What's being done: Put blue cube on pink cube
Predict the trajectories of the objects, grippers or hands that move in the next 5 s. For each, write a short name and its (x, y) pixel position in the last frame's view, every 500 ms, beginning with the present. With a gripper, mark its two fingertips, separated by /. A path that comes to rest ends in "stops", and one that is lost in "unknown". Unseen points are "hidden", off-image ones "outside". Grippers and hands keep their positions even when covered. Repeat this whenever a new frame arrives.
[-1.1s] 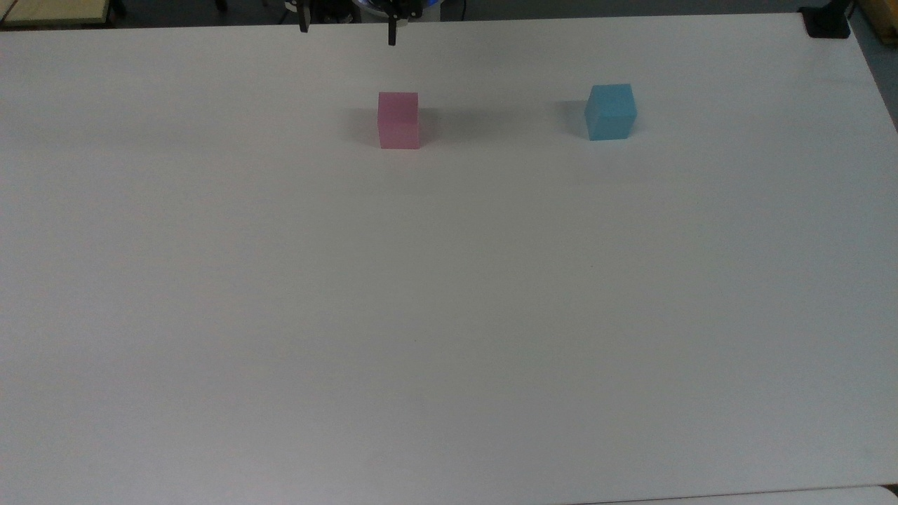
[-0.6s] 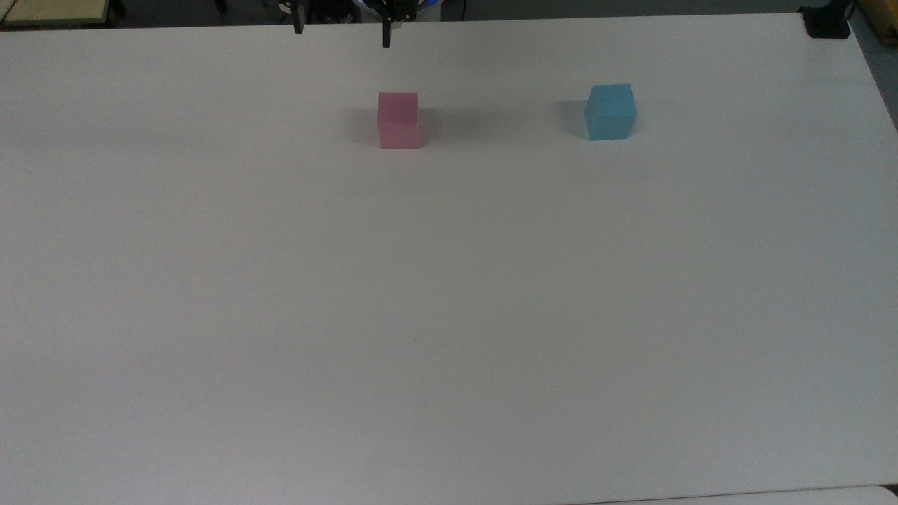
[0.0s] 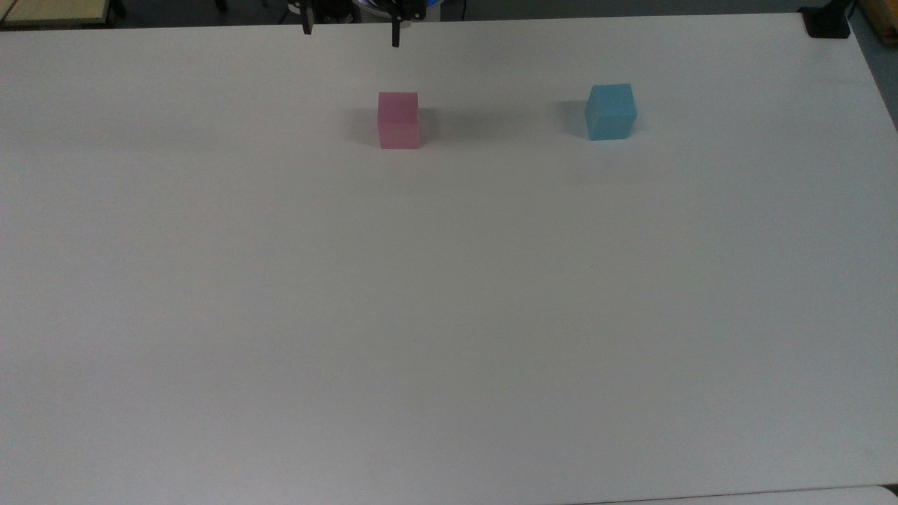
blue cube: (610, 112) (610, 112) (610, 112) (610, 112) (610, 112) (610, 112) (612, 113) (623, 62) (626, 19) (560, 21) (460, 20)
gripper: (314, 29)/(393, 40) (438, 24)/(515, 31) outside (623, 13)/(689, 8) (602, 75)/(657, 75) (592, 108)/(643, 108) (598, 119)/(630, 119) (608, 75)/(644, 75) (608, 6)/(650, 7) (535, 25)/(579, 27) (432, 18)/(478, 22)

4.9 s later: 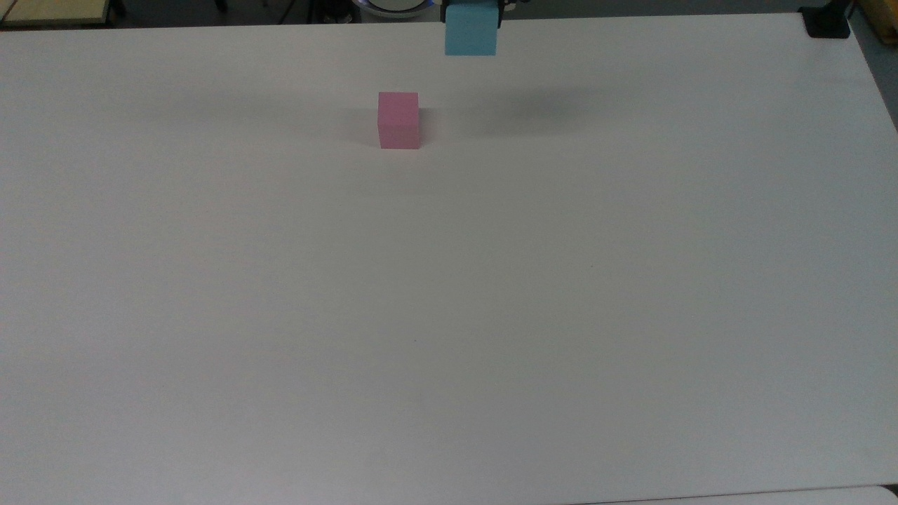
blue cube: (471, 24) (430, 9) (419, 26) (408, 82) (397, 90) stops
gripper: (450, 20)/(495, 24) (407, 5)/(452, 9) (399, 26)/(441, 30) (390, 83)/(427, 87) (380, 92)/(416, 97) (372, 92)/(425, 99) (367, 80)/(427, 88) outside outside (338, 32)/(417, 40) (320, 47)/(399, 56)

